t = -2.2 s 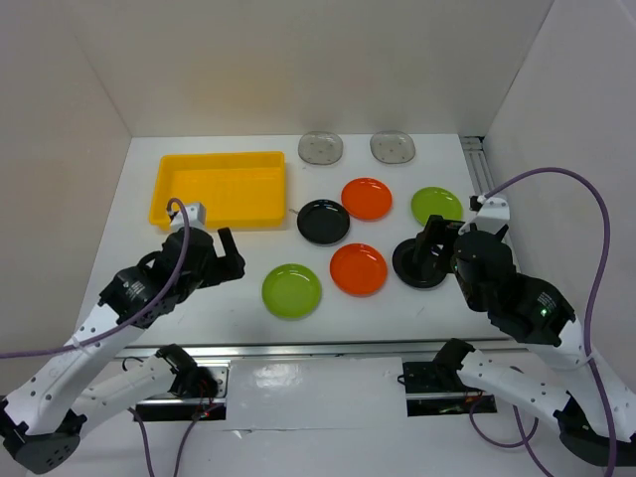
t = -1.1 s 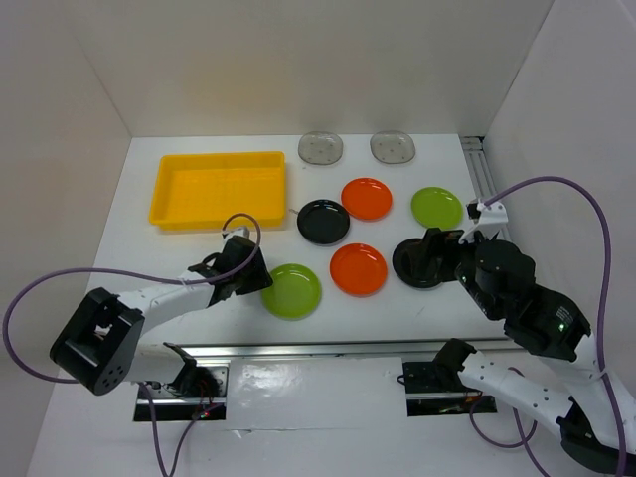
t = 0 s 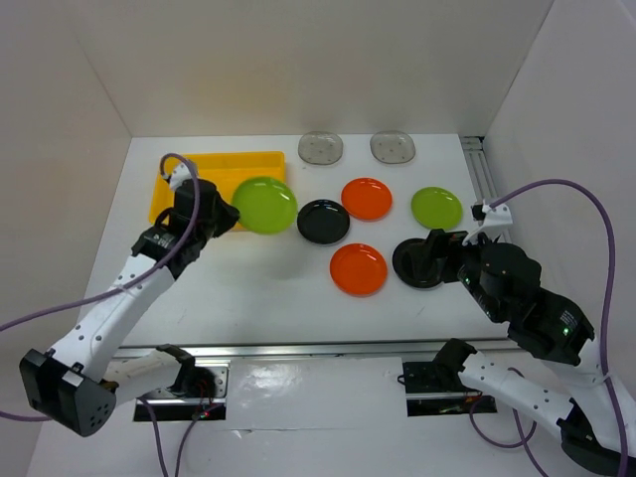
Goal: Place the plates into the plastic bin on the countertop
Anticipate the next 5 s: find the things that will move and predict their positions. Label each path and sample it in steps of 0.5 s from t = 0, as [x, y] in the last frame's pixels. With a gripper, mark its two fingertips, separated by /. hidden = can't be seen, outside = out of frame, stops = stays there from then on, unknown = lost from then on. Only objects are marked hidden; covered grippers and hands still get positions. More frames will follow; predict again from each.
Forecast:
green plate: [264, 206] [233, 175] [234, 180] [237, 188] [237, 189] [237, 189] [237, 189] [237, 189] [237, 189] hidden hidden
orange plate: [358, 269] [358, 269] [358, 269] [358, 269] [358, 269] [359, 269] [338, 232] [274, 187] [235, 181] stops
robot's left gripper: [234, 210]/[234, 210] [208, 180]/[208, 179] [211, 189]/[215, 184] [215, 174]/[242, 154] [302, 276]/[330, 273] [329, 264]/[344, 262] [333, 258]/[333, 258] [215, 177]/[215, 177] [209, 187]/[211, 185] [216, 186]/[242, 167] [345, 270]/[373, 268]
robot's right gripper: [407, 243]/[446, 239] [389, 245]/[426, 238] [376, 248]/[411, 239] [385, 233]/[424, 231] [376, 221]/[416, 219] [359, 231]/[394, 227] [375, 220]/[409, 220] [370, 230]/[403, 229] [365, 232]/[396, 230] [369, 226]/[402, 224] [436, 194]/[474, 208]

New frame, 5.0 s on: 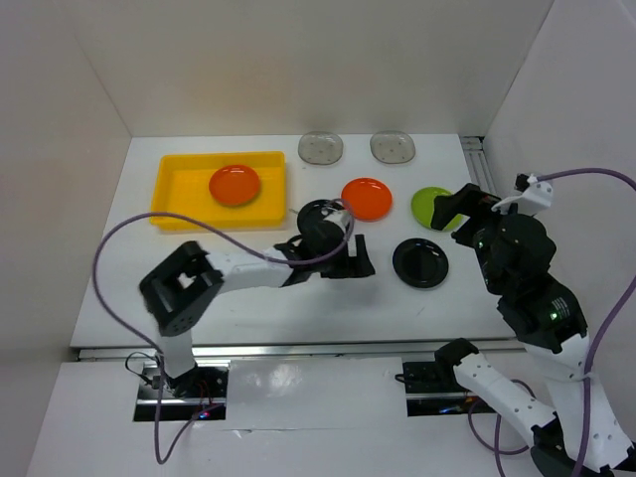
black plate: [420, 263] [426, 263] [429, 263] [421, 258] [340, 218] [224, 173] [231, 186] stops
robot's left gripper: [345, 270]/[373, 268] [393, 254]/[409, 252] [393, 252]/[408, 250] [404, 252]/[404, 252] [300, 186]/[301, 186] [196, 184]/[196, 184] [198, 197]/[212, 183] [193, 195]/[216, 174] [192, 175]/[220, 153] [228, 223]/[257, 209] [290, 236]/[311, 233]
robot's right gripper: [436, 194]/[474, 208] [441, 204]/[480, 218] [438, 205]/[477, 217] [437, 206]/[476, 217] [407, 216]/[443, 225] [355, 238]/[379, 245] [359, 234]/[382, 243] [342, 228]/[359, 236] [343, 224]/[346, 226] [352, 235]/[352, 235] [357, 228]/[357, 228]

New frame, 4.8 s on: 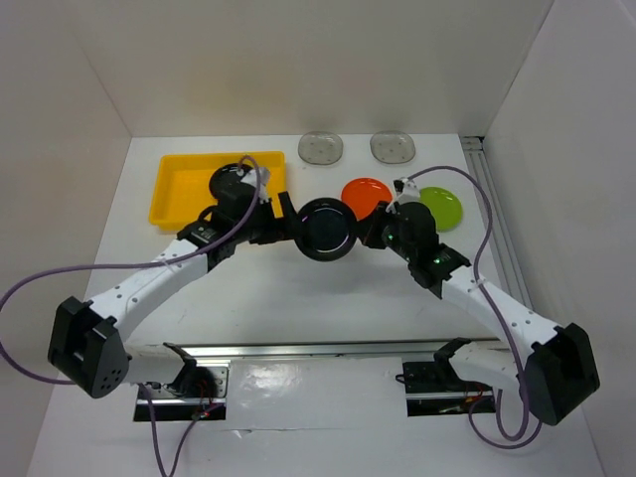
black plate: [326, 230] [337, 230] [250, 177] [236, 159] [228, 169] [235, 183] stops
orange plate: [367, 199] [367, 199] [367, 199] [367, 199] [367, 199] [367, 199] [363, 198] [357, 204] [357, 216] [349, 223] [320, 209]
robot's left gripper: [276, 231]/[305, 226] [309, 228]/[309, 228] [231, 187]/[231, 187] [216, 169]/[216, 169] [207, 183]/[211, 177] [203, 202]/[220, 177] [226, 222]/[249, 202] [230, 240]/[256, 223] [292, 231]/[319, 224] [322, 235]/[340, 231] [305, 212]/[306, 211]
robot's right gripper: [354, 225]/[354, 225] [364, 228]/[365, 228] [359, 248]/[385, 254] [359, 253]/[385, 258] [363, 252]/[390, 260] [375, 241]/[399, 255] [372, 198]/[390, 212] [384, 203]/[384, 203] [389, 210]/[389, 210] [380, 223]/[380, 223] [384, 220]/[408, 233]

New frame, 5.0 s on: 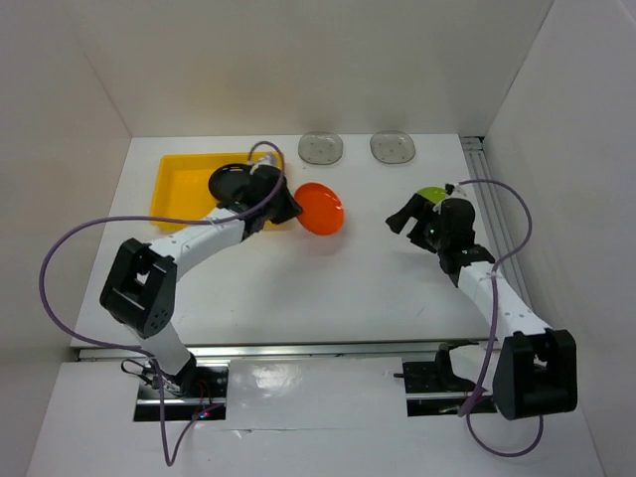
orange plate: [318, 209] [224, 163] [227, 179] [232, 181] [234, 181] [234, 181] [234, 181] [234, 181] [234, 181] [234, 181] hidden
green plate: [436, 209] [436, 209] [436, 209] [436, 209] [435, 208] [409, 218] [376, 229] [348, 227] [299, 195] [232, 169] [234, 180]
robot's left gripper: [296, 208]/[298, 207] [207, 170]/[208, 169] [205, 191]/[215, 176] [200, 203]/[217, 177] [216, 232]/[237, 206] [248, 239]/[274, 220] [312, 235]/[338, 228] [337, 231]/[338, 231] [245, 181]/[245, 180] [211, 178]/[212, 178] [207, 196]/[226, 172]
robot's right gripper: [388, 219]/[413, 233] [435, 252]/[453, 277] [450, 233]/[465, 259] [453, 220]/[462, 235] [453, 222]/[454, 225] [443, 226]/[443, 226] [400, 234]/[400, 234] [384, 238]/[385, 238] [378, 238]/[399, 251] [366, 203]/[385, 216] [344, 163]/[363, 175]

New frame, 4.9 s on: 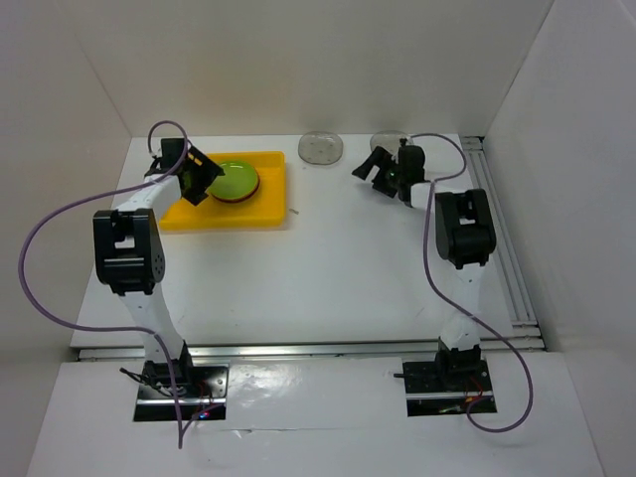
clear plate: [320, 148] [320, 148] [318, 148] [332, 200] [308, 199] [276, 183] [229, 174] [230, 177] stops
clear plate: [393, 147] [393, 147] [393, 147] [393, 147] [393, 147] [393, 147] [393, 147] [393, 147] [387, 146] [383, 170] [360, 189]
robot's left gripper: [206, 194]/[222, 172] [208, 190]/[233, 166] [197, 212]/[225, 190] [245, 216]/[274, 201] [282, 223]/[306, 215] [277, 200]/[278, 199] [203, 179]/[204, 178] [205, 202]/[226, 179] [175, 197]/[198, 171] [199, 200]/[225, 177] [254, 217]/[282, 204]
robot's right gripper: [353, 173]/[373, 185] [334, 158]/[343, 163] [337, 161]/[337, 161] [358, 210]/[358, 210] [346, 218]/[346, 218] [356, 199]/[378, 212] [410, 185]/[429, 205] [408, 151]/[425, 169] [405, 152]/[409, 156] [403, 178]/[403, 178] [388, 192]/[388, 192]

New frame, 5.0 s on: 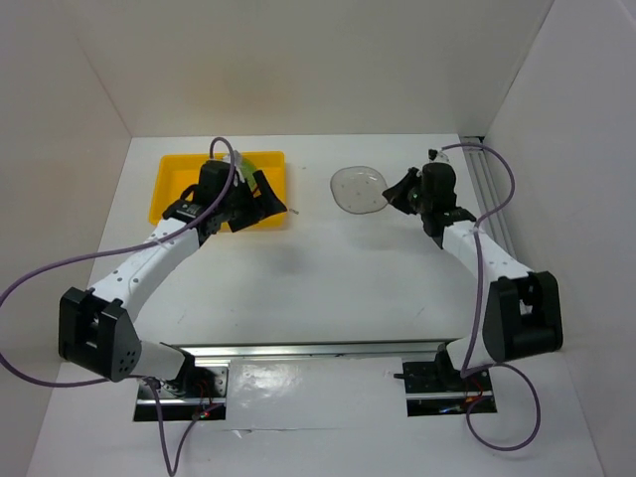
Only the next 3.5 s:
clear plate: [359, 190] [342, 214] [332, 213] [271, 180] [241, 177] [230, 174] stops
robot's left gripper: [256, 219]/[284, 206] [286, 220]/[311, 209] [304, 220]/[308, 218] [248, 185]/[248, 184] [205, 177]/[205, 177] [205, 173]/[206, 173] [199, 171]/[203, 167] [195, 172]/[209, 160]
robot's right gripper: [386, 193]/[386, 193] [368, 212]/[368, 212] [357, 220]/[357, 220] [361, 231]/[389, 239] [363, 248]/[390, 256] [362, 252]/[389, 259] stops

